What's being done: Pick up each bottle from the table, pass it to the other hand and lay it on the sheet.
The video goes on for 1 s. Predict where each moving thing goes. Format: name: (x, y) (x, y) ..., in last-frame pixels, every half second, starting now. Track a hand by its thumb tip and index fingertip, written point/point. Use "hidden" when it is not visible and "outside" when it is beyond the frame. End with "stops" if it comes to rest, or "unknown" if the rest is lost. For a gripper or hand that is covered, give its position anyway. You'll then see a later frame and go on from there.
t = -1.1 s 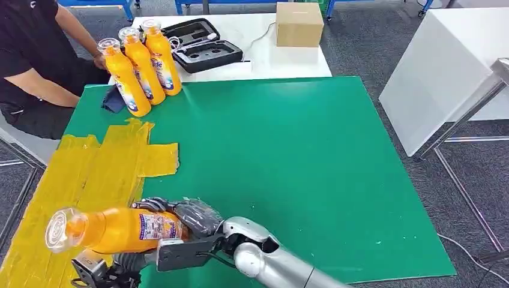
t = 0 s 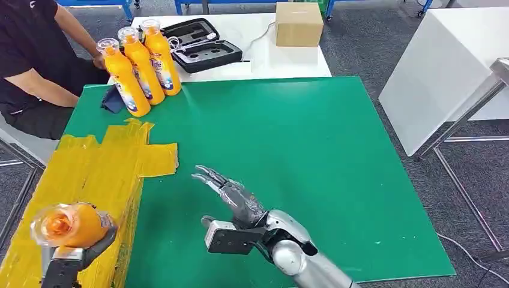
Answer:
orange juice bottle: (76, 226) (66, 240) (70, 231)
left robot hand: (113, 228)/(89, 207) (84, 249)/(70, 222) (82, 243)/(75, 211)
right robot hand: (203, 220)/(192, 176) (221, 204)/(207, 161) (229, 199)/(214, 156)

